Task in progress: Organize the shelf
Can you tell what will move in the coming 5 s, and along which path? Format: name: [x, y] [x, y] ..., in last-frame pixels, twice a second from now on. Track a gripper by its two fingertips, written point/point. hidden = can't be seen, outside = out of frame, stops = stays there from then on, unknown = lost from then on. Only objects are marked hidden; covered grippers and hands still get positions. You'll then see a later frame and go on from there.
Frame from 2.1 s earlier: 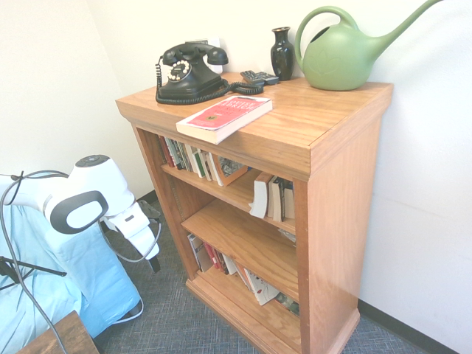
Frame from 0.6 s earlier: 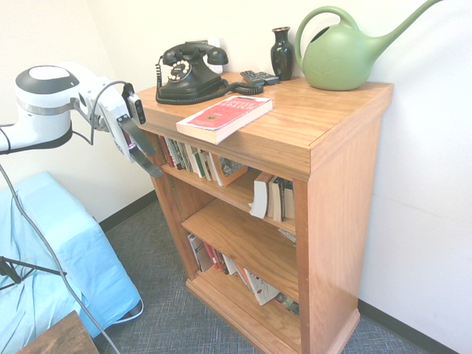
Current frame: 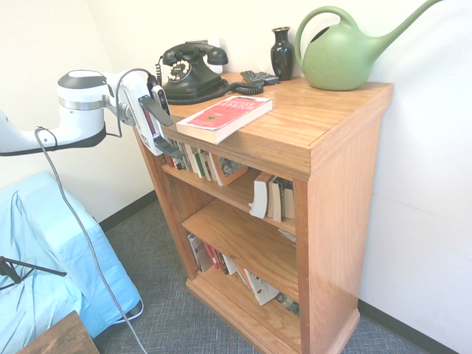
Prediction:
red paperback book: [225, 118] [225, 118] [225, 118] [226, 117] [227, 117] [226, 111] [222, 100] [185, 96] [145, 121] [134, 155] [144, 186]
gripper: [171, 124]/[182, 153] [186, 115]/[196, 146] [194, 109]/[203, 140] [196, 109]/[205, 139] [202, 122]/[207, 139] [207, 129]/[209, 134] [202, 119]/[204, 124] [165, 123]/[166, 127] [119, 160]/[121, 161] [120, 201]/[121, 201] [130, 231]/[130, 231]

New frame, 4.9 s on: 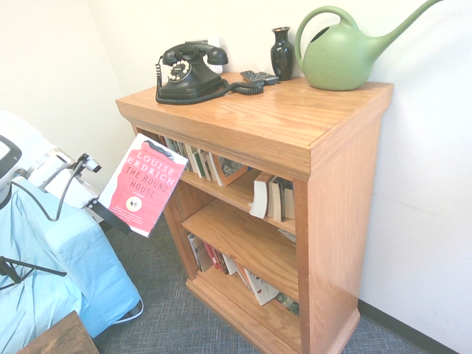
red paperback book: [142, 184] [167, 200] [188, 199] [198, 194] [206, 189] [214, 185] [219, 179] stops
gripper: [128, 230]/[129, 229] [152, 241]/[152, 240] [175, 235]/[173, 234] [184, 226]/[182, 225] [187, 212]/[184, 211] [197, 201]/[194, 200] [203, 193]/[201, 193] [204, 193]/[201, 192] [206, 193]/[203, 193] [209, 195]/[203, 193] [202, 194]/[191, 191]

